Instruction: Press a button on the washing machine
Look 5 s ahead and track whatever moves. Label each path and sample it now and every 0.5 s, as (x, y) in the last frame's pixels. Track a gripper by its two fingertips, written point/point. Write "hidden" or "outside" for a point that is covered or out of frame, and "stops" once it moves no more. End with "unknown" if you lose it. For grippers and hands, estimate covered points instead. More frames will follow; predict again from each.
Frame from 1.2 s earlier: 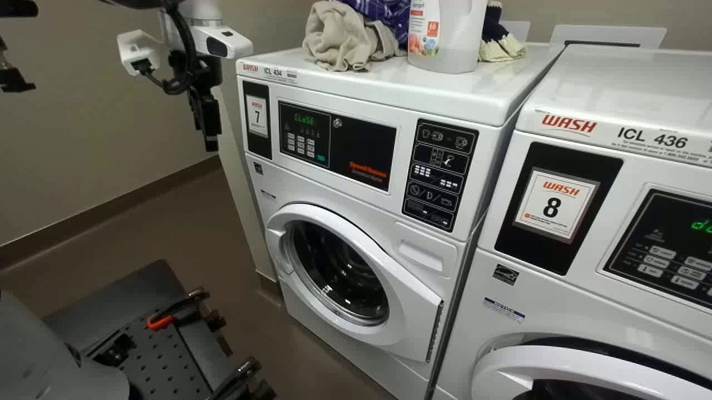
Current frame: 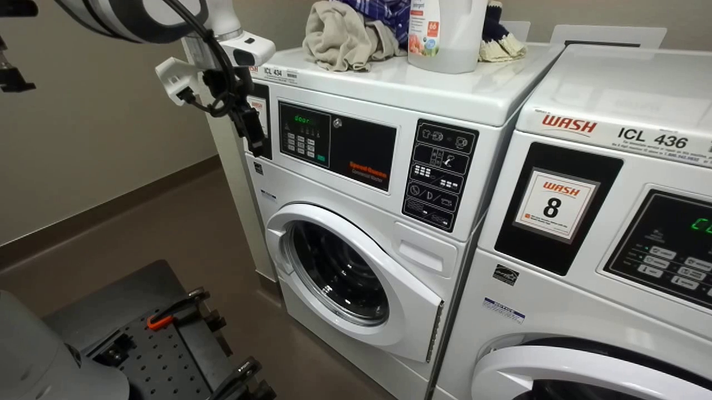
gripper: (261, 154)/(246, 137) (277, 160)/(260, 143) (274, 160)/(264, 151) (269, 150)/(269, 150) (271, 150)/(271, 150) (272, 147)/(272, 147) (278, 146)/(277, 146) (277, 147)/(277, 147) (285, 143)/(285, 143) stops

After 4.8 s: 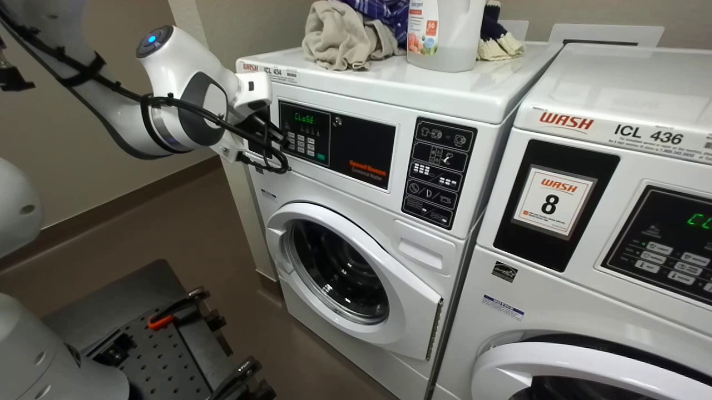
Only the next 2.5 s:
gripper: (287, 145)/(287, 145) (287, 145)/(287, 145) (287, 145)/(287, 145) (287, 144)/(286, 144) (283, 135)/(283, 134) (281, 119)/(280, 118)

